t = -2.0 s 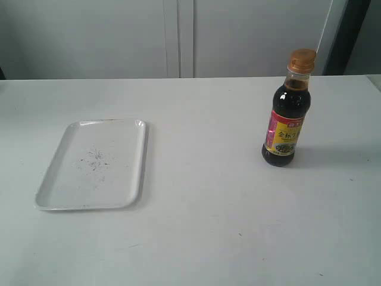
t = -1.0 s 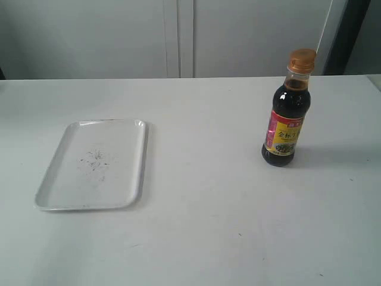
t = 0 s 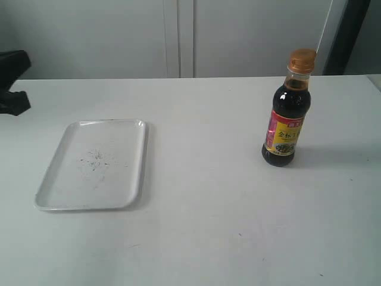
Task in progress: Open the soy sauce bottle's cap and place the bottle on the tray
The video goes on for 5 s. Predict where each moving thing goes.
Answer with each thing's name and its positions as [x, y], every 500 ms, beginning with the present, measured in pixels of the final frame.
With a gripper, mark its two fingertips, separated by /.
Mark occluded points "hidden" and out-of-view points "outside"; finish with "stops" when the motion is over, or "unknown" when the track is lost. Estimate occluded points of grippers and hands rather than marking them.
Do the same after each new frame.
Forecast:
robot's left gripper: [25, 53]/[27, 53] [128, 60]/[130, 61] [194, 58]/[196, 58] [241, 66]/[247, 71] [265, 66]/[289, 91] [286, 62]/[314, 82] [293, 68]/[323, 84] [288, 80]/[316, 100] [283, 85]/[311, 106] [282, 96]/[309, 118] [287, 100]/[318, 124]

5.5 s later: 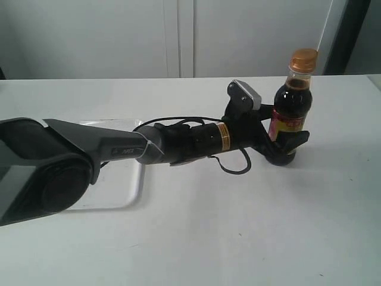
robot's left gripper: [283, 109]/[312, 131] [289, 107]/[319, 127] [291, 109]/[314, 125] stops
robot's right gripper: outside outside outside outside outside outside [367, 61]/[367, 61] [343, 94]/[343, 94] [344, 66]/[344, 66] [342, 62]/[342, 62] [328, 60]/[328, 60]

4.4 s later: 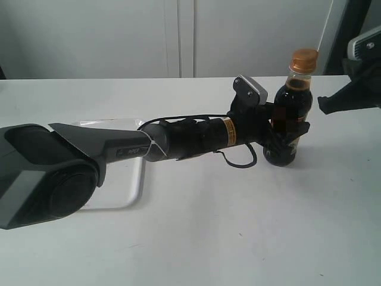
robot's right gripper: [343, 64]/[343, 64] [331, 62]/[331, 62] [326, 60]/[326, 60] [315, 60]/[315, 60] [317, 69]/[317, 69] [322, 59]/[322, 59] [305, 61]/[305, 61] [303, 29]/[303, 29] [289, 15]/[289, 15] [323, 27]/[323, 27] [357, 71]/[357, 71]

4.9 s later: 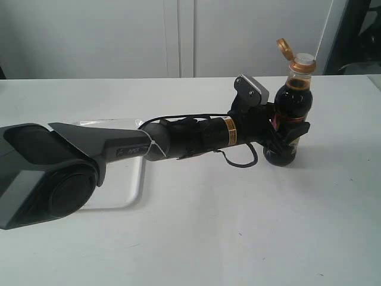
soy sauce bottle with flip cap: [290, 111] [290, 111] [292, 108] [290, 98] [252, 83] [182, 72] [109, 65] [85, 78] [84, 92] [83, 106] [82, 113]
robot's left gripper: [290, 112]/[313, 128] [290, 110]/[313, 127] [292, 107]/[315, 126] [294, 92]/[318, 113] [248, 76]/[271, 96] [181, 67]/[205, 86] [103, 57]/[131, 71] [80, 75]/[110, 84] [81, 84]/[110, 91] [81, 105]/[109, 110] [79, 108]/[108, 112]
robot's right gripper: [361, 61]/[361, 61] [375, 63]/[375, 63] [370, 81]/[370, 81] outside outside [380, 66]/[380, 66] [345, 67]/[345, 67] [304, 72]/[304, 72] [290, 76]/[290, 76] stops

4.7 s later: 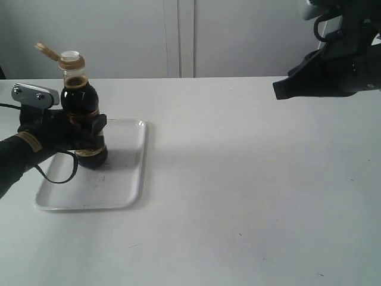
robot's left gripper: [79, 108]/[107, 113] [77, 110]/[105, 114] [67, 113]/[109, 121] [57, 117]/[102, 128] [40, 118]/[89, 131] [48, 124]/[50, 125] [75, 107]/[76, 108] [95, 54]/[97, 55] outside outside outside
robot's right gripper: [290, 77]/[290, 77] [290, 78]/[290, 78] [290, 78]/[290, 78] [290, 78]/[290, 78] [290, 78]/[290, 78] [290, 78]/[290, 78] [290, 77]/[290, 77] [290, 74]/[291, 74] [290, 74]/[290, 74] [290, 74]/[290, 74] [302, 70]/[302, 70]

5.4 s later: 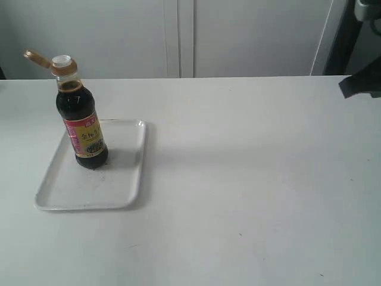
robot's right gripper: [368, 89]/[368, 89] [373, 82]/[373, 82] outside outside outside stops

